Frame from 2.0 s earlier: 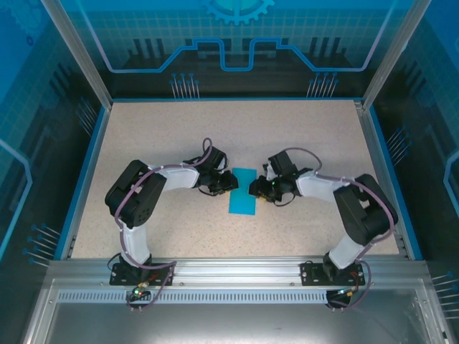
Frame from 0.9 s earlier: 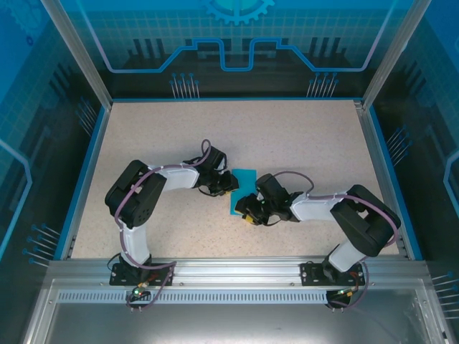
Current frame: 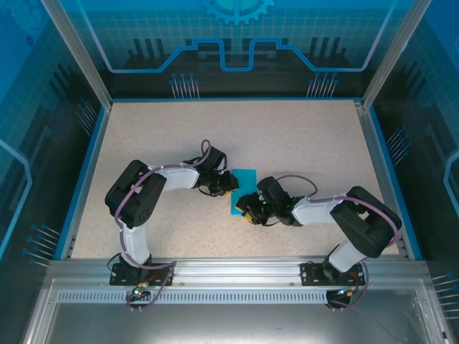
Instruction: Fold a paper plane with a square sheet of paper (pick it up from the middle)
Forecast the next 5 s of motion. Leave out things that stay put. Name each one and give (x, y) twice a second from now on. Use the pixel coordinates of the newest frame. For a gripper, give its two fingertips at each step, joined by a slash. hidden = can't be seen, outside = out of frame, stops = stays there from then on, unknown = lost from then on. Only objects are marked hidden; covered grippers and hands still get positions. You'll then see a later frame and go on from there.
robot's left gripper: (233, 191)/(237, 189) (234, 191)/(238, 189) (235, 177)/(241, 175) stops
robot's right gripper: (237, 206)/(243, 214) (248, 197)/(255, 204) (258, 205)/(267, 211) (255, 206)/(264, 212) (254, 206)/(262, 212) (253, 206)/(261, 211) (238, 207)/(246, 213) (233, 208)/(241, 215) (232, 211)/(239, 219) (234, 207)/(241, 214) (243, 201)/(250, 208)

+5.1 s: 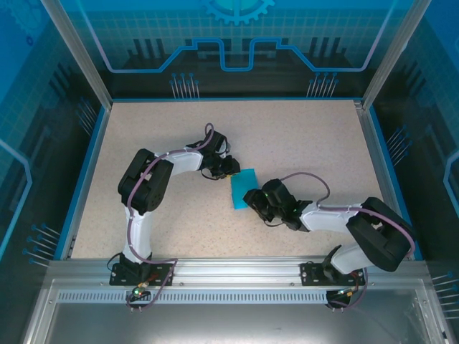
robot's left gripper: (234, 174)/(238, 173) (234, 174)/(238, 173) (233, 176)/(238, 174) (229, 185)/(238, 186) (247, 207)/(258, 216) (246, 206)/(254, 214) (247, 204)/(248, 205) (245, 204)/(245, 204) (245, 204)/(245, 204) (242, 205)/(242, 205) (239, 205)/(240, 205)
robot's right gripper: (245, 198)/(253, 206) (247, 192)/(254, 199) (250, 197)/(254, 199) (248, 194)/(251, 197) (249, 192)/(253, 194) (250, 190)/(253, 193) (250, 190)/(253, 193) (254, 190)/(259, 193) (250, 175)/(253, 176) (245, 178)/(248, 179) (244, 184)/(246, 185)

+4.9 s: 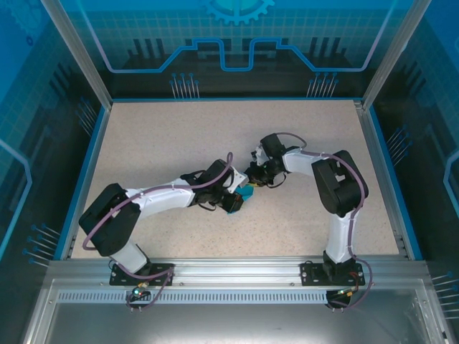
robot's left gripper: (241, 205)/(241, 205) (235, 206)/(235, 207) (232, 204)/(233, 204) stops
robot's right gripper: (244, 183)/(246, 184) (243, 186)/(246, 186) (243, 186)/(246, 186) (243, 185)/(246, 186) (243, 186)/(246, 186) (243, 186)/(246, 186) (252, 179)/(254, 179) (237, 203)/(238, 204) (235, 205)/(237, 206) (237, 206)/(238, 207) (232, 210)/(233, 211)

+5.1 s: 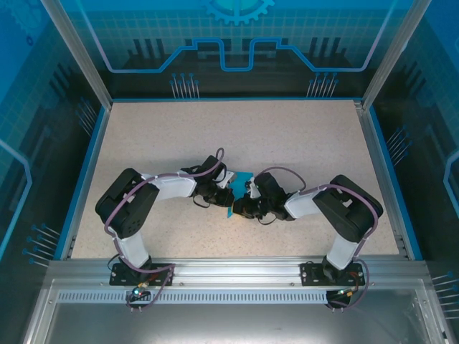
robot's right gripper: (232, 211)/(233, 211) (231, 213)/(232, 213) (229, 215)/(230, 215) (227, 213)/(228, 214) (226, 215)/(228, 216) (232, 207)/(234, 208) (234, 210)/(235, 211) (239, 198)/(241, 198) (242, 195)/(244, 196) (245, 197)/(247, 198) (249, 190)/(251, 191)

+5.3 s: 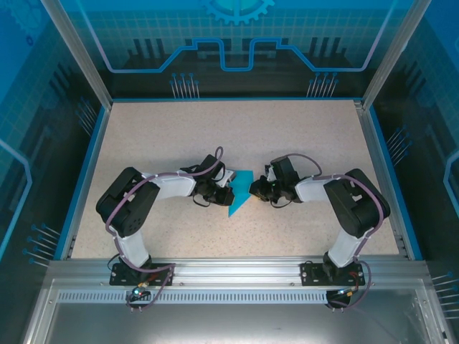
robot's right gripper: (249, 192)/(251, 193) (251, 187)/(252, 188) (251, 190)/(252, 191) (246, 184)/(248, 185) (246, 190)/(247, 191) (246, 190)/(247, 191) (245, 190)/(247, 191) (236, 189)/(238, 190) (238, 194)/(239, 195) stops

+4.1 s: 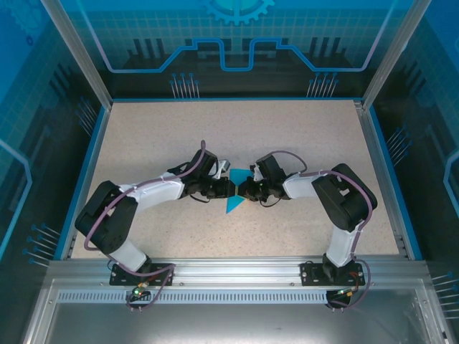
robot's left gripper: (232, 193)/(235, 193) (235, 206)/(238, 205) (232, 210)/(235, 209) (231, 209)/(234, 208) (229, 213)/(233, 212) (225, 216)/(228, 215) (233, 201)/(237, 200) (232, 205)/(235, 204) stops
robot's right gripper: (238, 194)/(239, 195) (238, 194)/(239, 195) (238, 194)/(239, 195) (238, 194)/(239, 195) (238, 194)/(239, 195) (238, 194)/(240, 195) (238, 192)/(240, 193) (240, 185)/(242, 186) (240, 196)/(242, 197) (246, 191)/(248, 192) (254, 185)/(256, 187)

